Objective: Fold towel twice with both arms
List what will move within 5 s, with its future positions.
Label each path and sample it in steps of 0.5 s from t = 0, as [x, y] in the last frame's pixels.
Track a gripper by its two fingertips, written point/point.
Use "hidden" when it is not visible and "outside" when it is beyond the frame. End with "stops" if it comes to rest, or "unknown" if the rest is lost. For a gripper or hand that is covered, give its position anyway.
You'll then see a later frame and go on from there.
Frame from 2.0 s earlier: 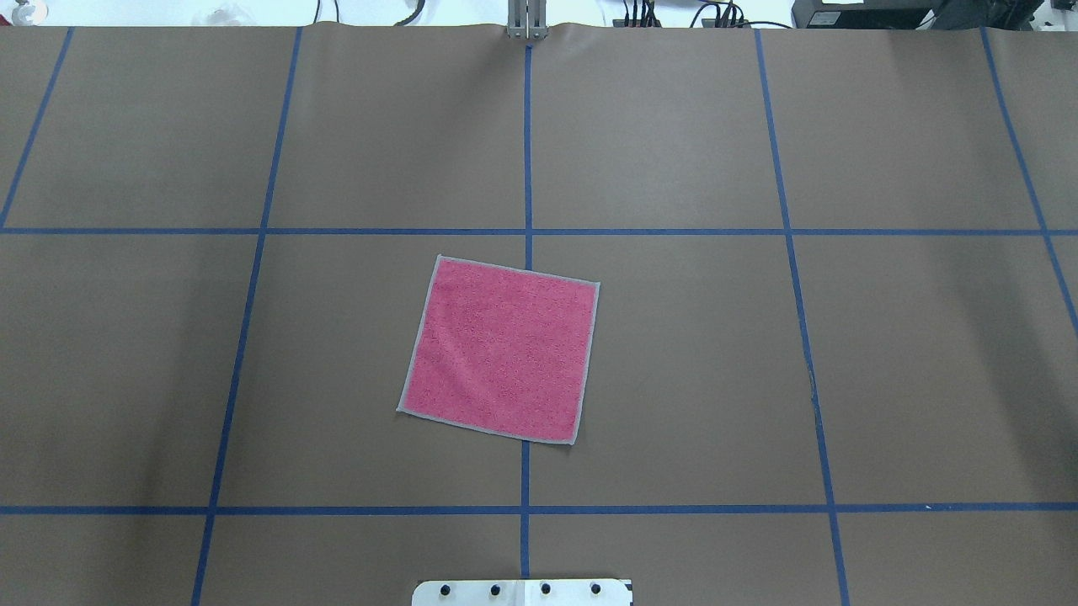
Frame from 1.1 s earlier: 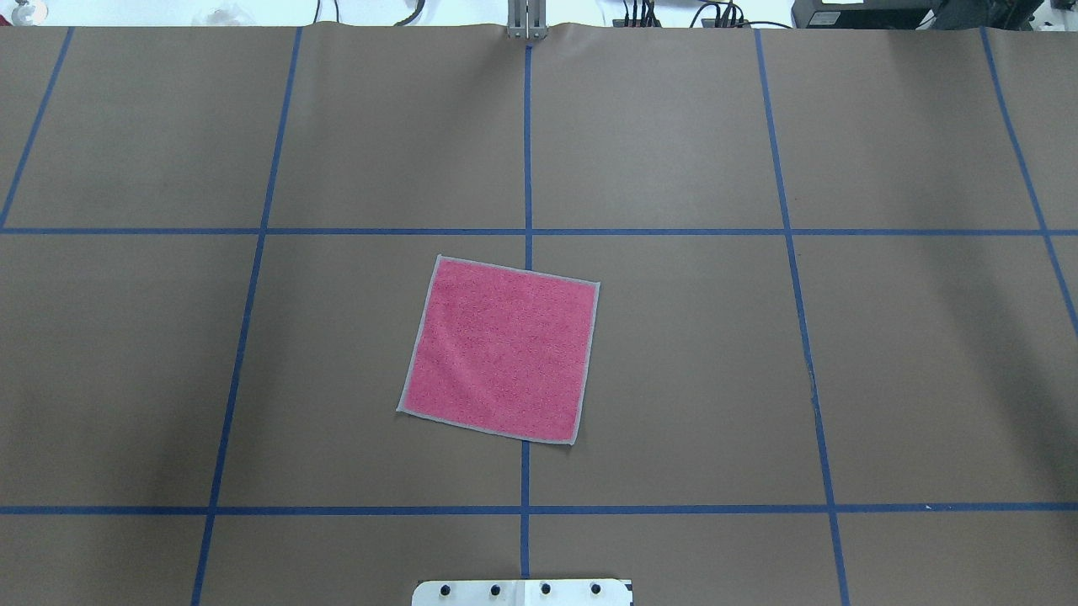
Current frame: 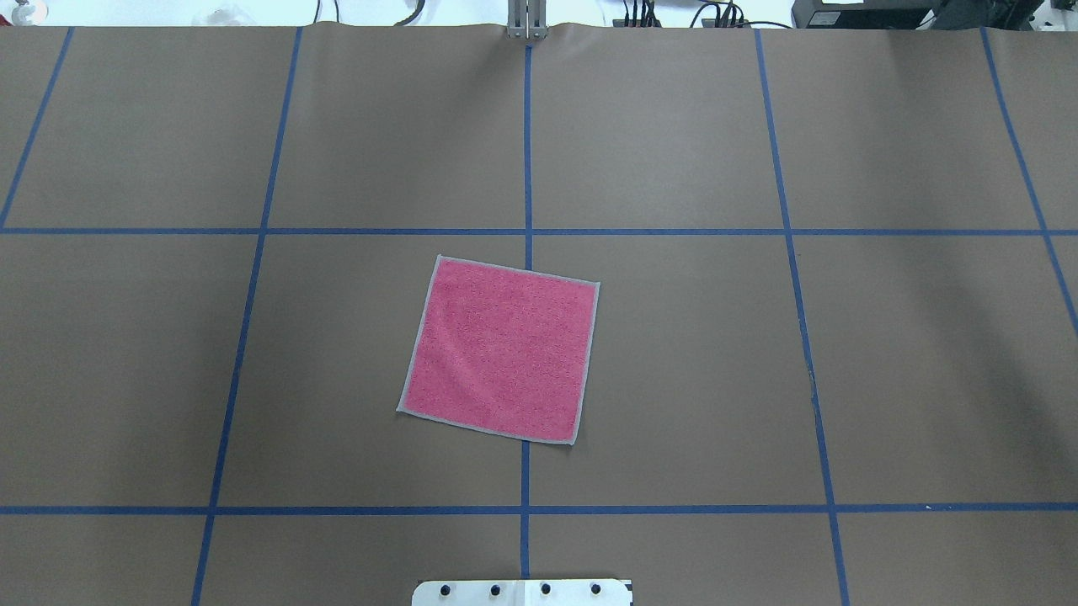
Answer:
robot's left gripper: outside [45, 170]/[105, 175] [218, 255]/[278, 241] [315, 320]/[374, 301] [356, 374]/[414, 353] [384, 400]/[432, 381] [396, 399]/[424, 388] [392, 400]/[420, 390] [396, 403]/[418, 395] stops
robot's right gripper: outside [978, 170]/[1042, 175] [845, 213]/[909, 235] [769, 261]/[828, 293] [713, 307]/[766, 347] [692, 327]/[743, 368] stops

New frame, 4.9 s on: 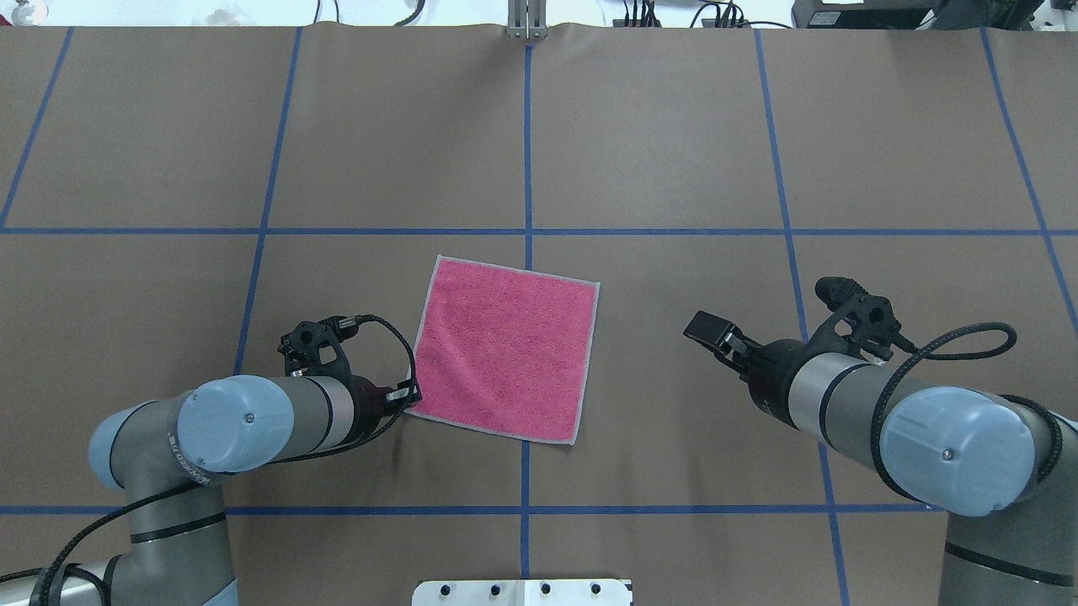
robot's right gripper: [690, 329]/[742, 369] [690, 329]/[742, 369] [690, 329]/[742, 369] [690, 330]/[741, 370] [689, 331]/[740, 371] [665, 352]/[718, 389] [598, 384]/[645, 423] [553, 405]/[597, 446] [550, 415]/[589, 451] [554, 420]/[580, 445] [554, 421]/[580, 445]

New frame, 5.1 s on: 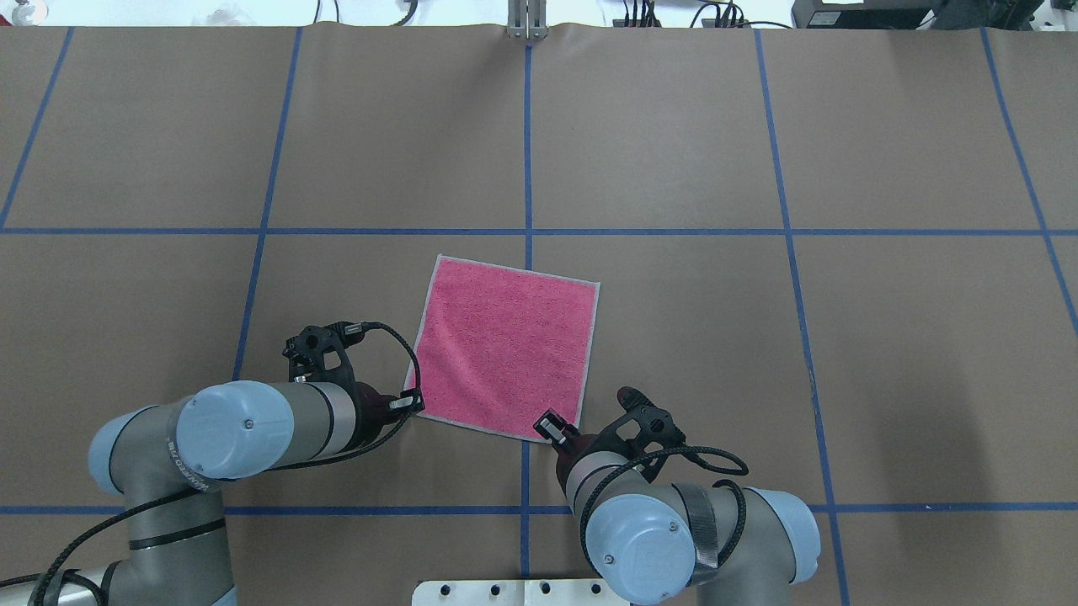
pink and grey towel: [502, 348] [502, 348] [503, 348] [509, 348] [517, 351] [524, 347] [526, 336] [525, 331] [524, 327] stops
robot's left gripper: [410, 408]/[410, 408] [410, 408]/[411, 408] [411, 408]/[412, 407] [417, 407]/[417, 407] [425, 408]/[425, 408] [432, 405]/[432, 404] [445, 376]/[445, 376] [445, 342]/[445, 342] [450, 322]/[451, 322] [445, 311]/[446, 311] [441, 308]/[442, 308]
robot's right gripper: [554, 421]/[580, 445] [556, 423]/[575, 441] [561, 426]/[571, 435] [570, 419]/[571, 419] [598, 406]/[598, 406] [611, 394]/[611, 394] [619, 368]/[620, 368] [608, 347]/[608, 347] [608, 327]/[608, 327] [605, 310]/[605, 310] [611, 299]/[611, 300]

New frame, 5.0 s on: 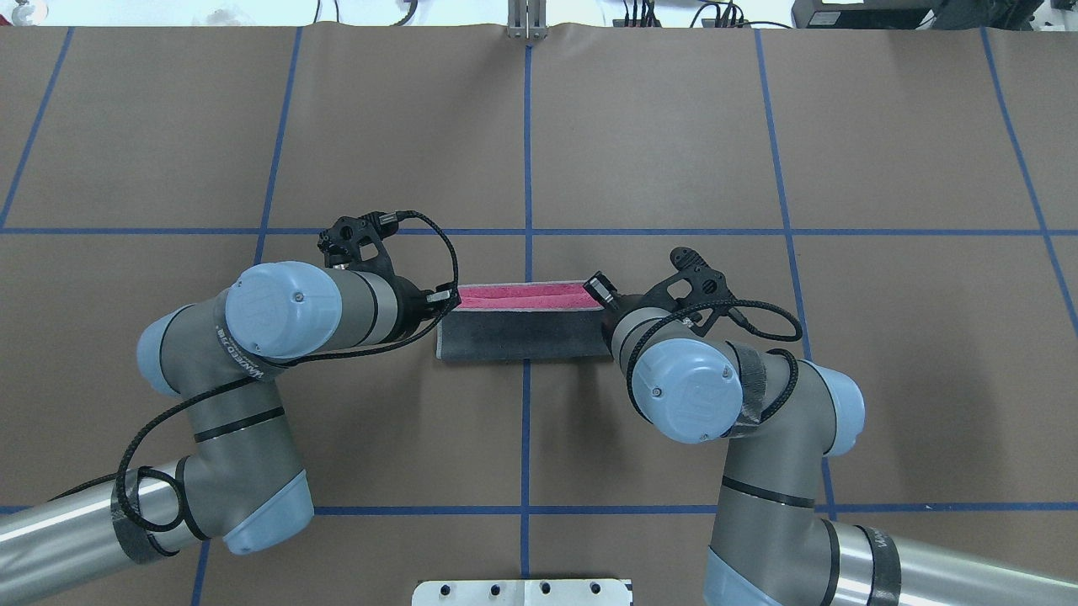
robot's left gripper: [441, 308]/[442, 308] [451, 306]/[451, 306] [453, 304]/[454, 304] [446, 300]/[452, 298] [422, 299]/[466, 283] [417, 317]/[474, 301] [416, 329]/[469, 306] [423, 340]/[463, 313] [433, 348]/[468, 320] [437, 366]/[470, 341] [443, 364]/[468, 345]
robot's right gripper: [611, 299]/[611, 300] [607, 297]/[607, 297] [607, 293]/[607, 293] [606, 281]/[614, 289] [582, 251]/[627, 287] [627, 214]/[684, 242] [732, 176]/[795, 186] [759, 166]/[824, 173] stops

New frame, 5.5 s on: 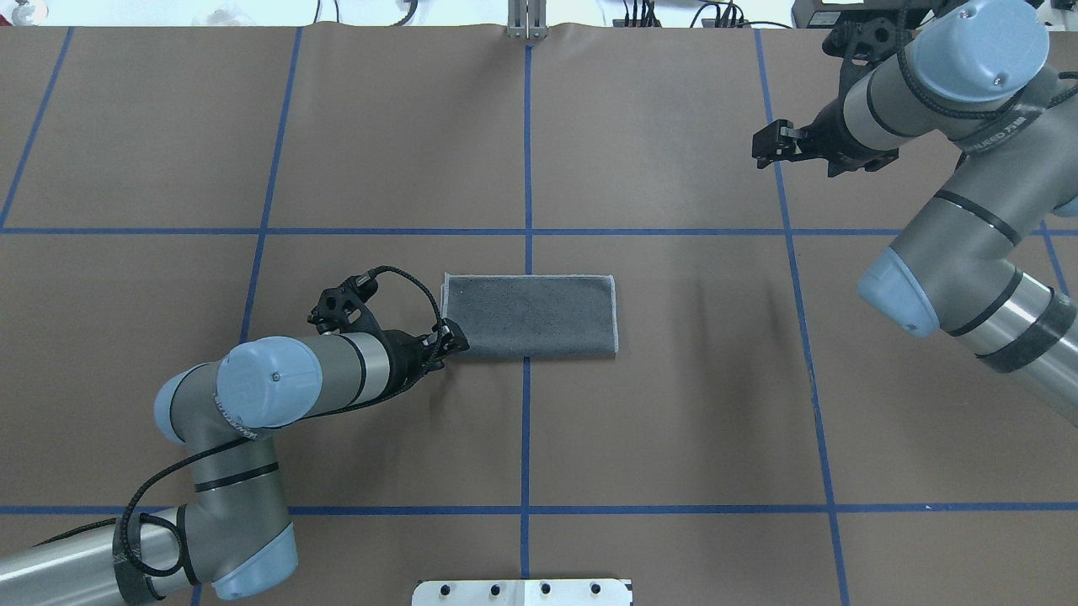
pink and grey towel: [529, 316] [529, 316] [529, 316] [529, 316] [529, 316] [529, 316] [529, 316] [529, 316] [480, 323] [452, 327] [463, 328]
robot's left gripper: [442, 360]/[465, 342] [438, 355]/[464, 337] [437, 355]/[463, 336] [440, 353]/[460, 338] [444, 350]/[456, 341] [445, 348]/[454, 341] [449, 343]/[450, 343] [452, 335]/[452, 335] [408, 331]/[409, 331] [366, 336]/[366, 335] [423, 320]/[424, 320]
robot's right gripper: [761, 163]/[826, 170] [761, 163]/[826, 170] [761, 163]/[826, 171] [761, 163]/[826, 170] [761, 163]/[826, 170] [762, 163]/[827, 170] [787, 153]/[852, 159] [893, 140]/[962, 135] [944, 141]/[1013, 134] [950, 140]/[1020, 133] [977, 145]/[1046, 136]

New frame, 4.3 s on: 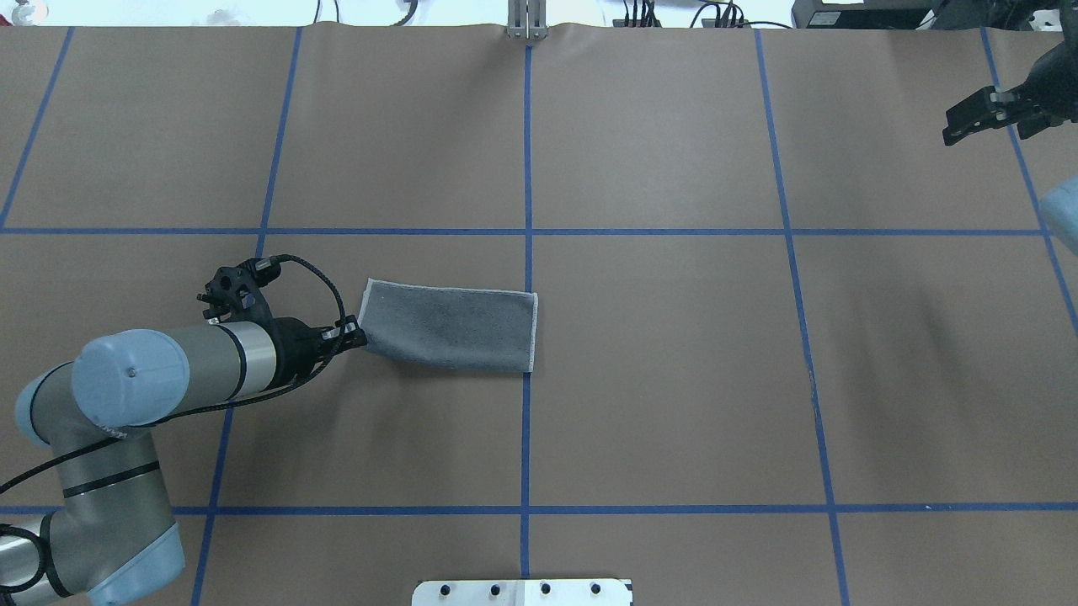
pink and grey towel: [448, 327] [459, 328] [473, 325] [484, 323] [490, 325] [494, 327] [498, 328] [500, 331] stops
robot's left gripper: [365, 337]/[366, 337] [400, 326]/[401, 326] [459, 310]/[459, 310] [492, 315]/[493, 314] [511, 328]/[512, 328] [521, 336]/[522, 336] [530, 337]/[530, 337] [536, 341]/[537, 341] [538, 340]/[562, 336] [500, 329]/[563, 320] [383, 269]/[450, 273]
robot's right gripper: [948, 139]/[1017, 132] [969, 144]/[1038, 135] [981, 145]/[1050, 137] [981, 144]/[1051, 136] [981, 143]/[1050, 135] [980, 143]/[1049, 135] [980, 143]/[1049, 135] [980, 143]/[1049, 135] [980, 143]/[1049, 135] [984, 144]/[1053, 136] [1072, 161]/outside

